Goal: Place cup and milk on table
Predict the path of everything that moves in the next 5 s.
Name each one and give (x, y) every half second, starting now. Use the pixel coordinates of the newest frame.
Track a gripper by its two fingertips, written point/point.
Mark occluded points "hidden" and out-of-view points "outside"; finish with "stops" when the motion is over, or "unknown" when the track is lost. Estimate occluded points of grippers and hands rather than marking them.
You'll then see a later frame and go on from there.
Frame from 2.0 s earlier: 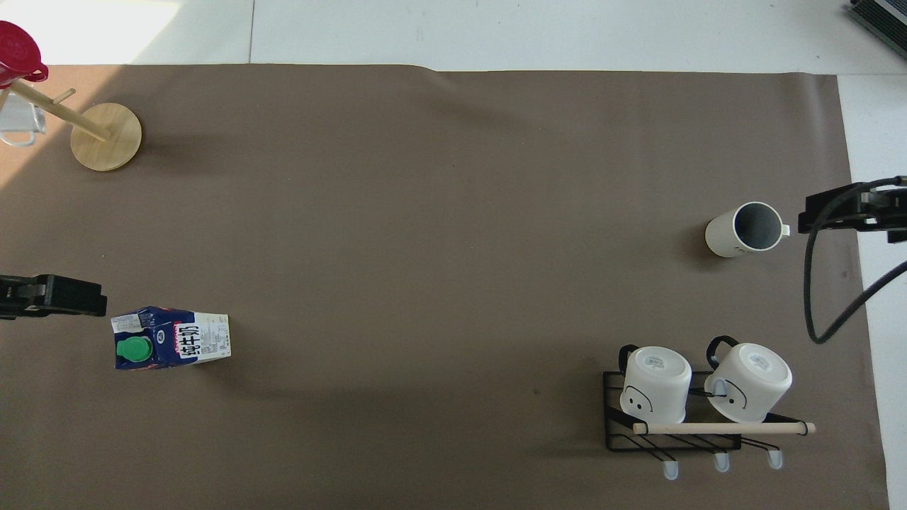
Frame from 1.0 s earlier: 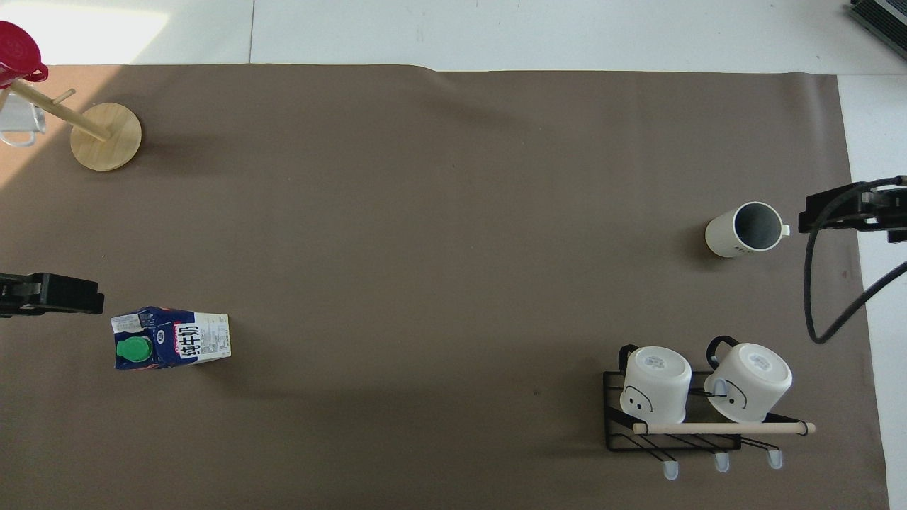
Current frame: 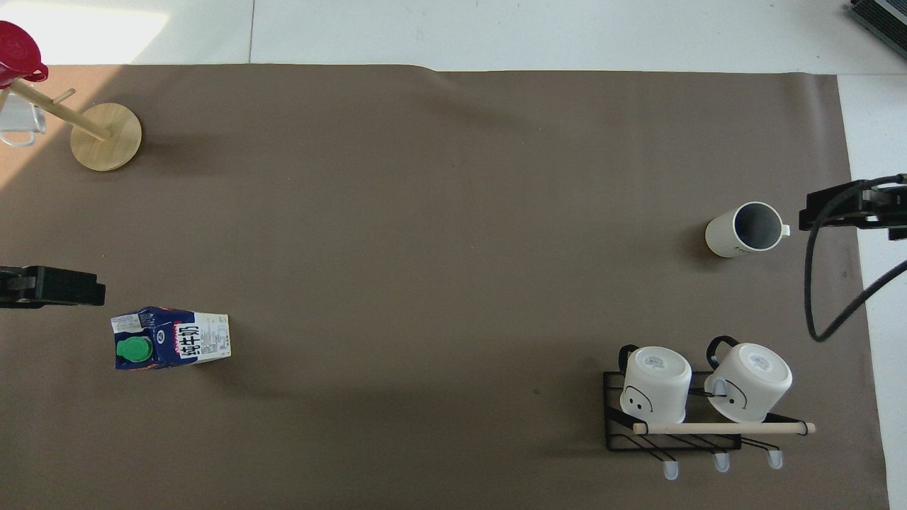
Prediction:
robot's left gripper: (96, 292)/(10, 295) (92, 291)/(6, 296) (92, 291)/(6, 296) (95, 292)/(9, 295) (99, 292)/(14, 295) (129, 305)/(53, 300) (137, 342)/(66, 338) (150, 342)/(84, 339) (169, 340)/(105, 337) (179, 342)/(121, 339) (168, 339)/(136, 338)
robot's right gripper: (892, 229)/(807, 220) (893, 211)/(808, 202) (884, 201)/(801, 192) (859, 181)/(784, 171) (831, 186)/(763, 179) (800, 203)/(739, 197) (779, 222)/(723, 217) (768, 228)/(714, 225) (758, 231)/(710, 229) (733, 231)/(718, 231) (732, 225)/(730, 225)

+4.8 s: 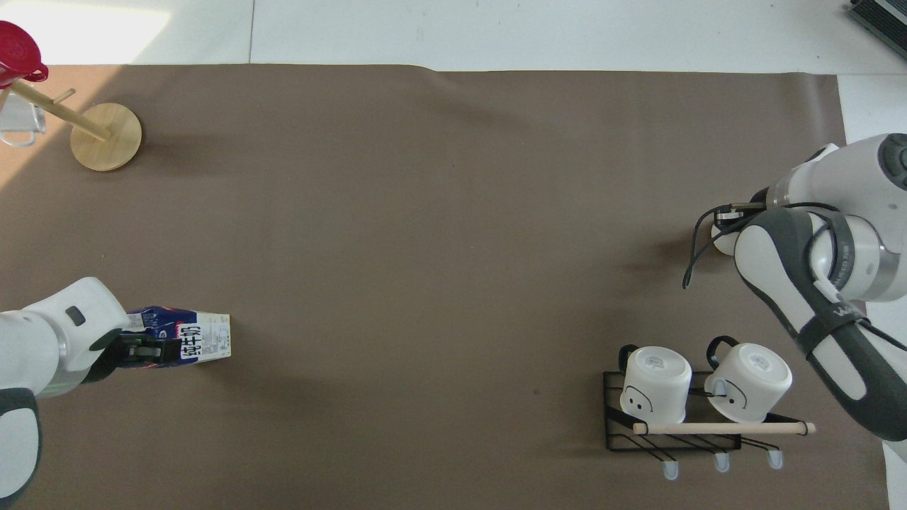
blue and white milk carton: (172, 337) (164, 328) (167, 313) (169, 299) (168, 297) (186, 297) (202, 299) (209, 303) (223, 309) (244, 313) (279, 317)
white cup with dark interior: (748, 228) (760, 220) hidden hidden (567, 245) hidden hidden hidden hidden hidden hidden
robot's left gripper: (174, 342)/(132, 339) (157, 331)/(124, 330) (139, 307)/(103, 307) (165, 300)/(128, 301) (163, 299)/(127, 300) (184, 298)/(147, 300) (206, 299)/(169, 300) (209, 302)/(172, 304) (234, 311)/(197, 312) (240, 313)/(204, 315) (286, 318)/(251, 323)
robot's right gripper: (728, 228)/(725, 228) (740, 217)/(738, 217) (725, 212)/(723, 212) (645, 216)/(642, 216) (538, 242)/(536, 242) (472, 284)/(469, 284) (447, 306)/(444, 306) (430, 303)/(428, 304) (422, 309)/(417, 309) (440, 302)/(392, 304) (500, 268)/(438, 261)

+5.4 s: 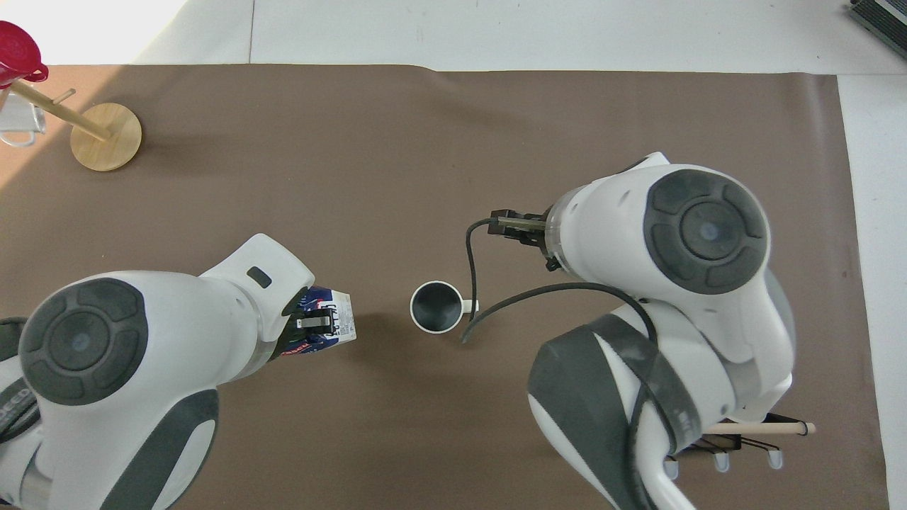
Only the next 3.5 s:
blue and white milk carton: (312, 320) (356, 323) stops
robot's left gripper: (315, 318)/(281, 322) (362, 320)/(329, 324) (366, 320)/(335, 324) (368, 321)/(333, 325) (377, 317)/(316, 324) (303, 290)/(230, 296) (148, 270)/(66, 268) (85, 277)/(1, 272)
robot's right gripper: (577, 241)/(512, 228) (718, 232)/(644, 221) (790, 241)/(708, 231) (818, 245)/(736, 234) (831, 234)/(748, 225) stops

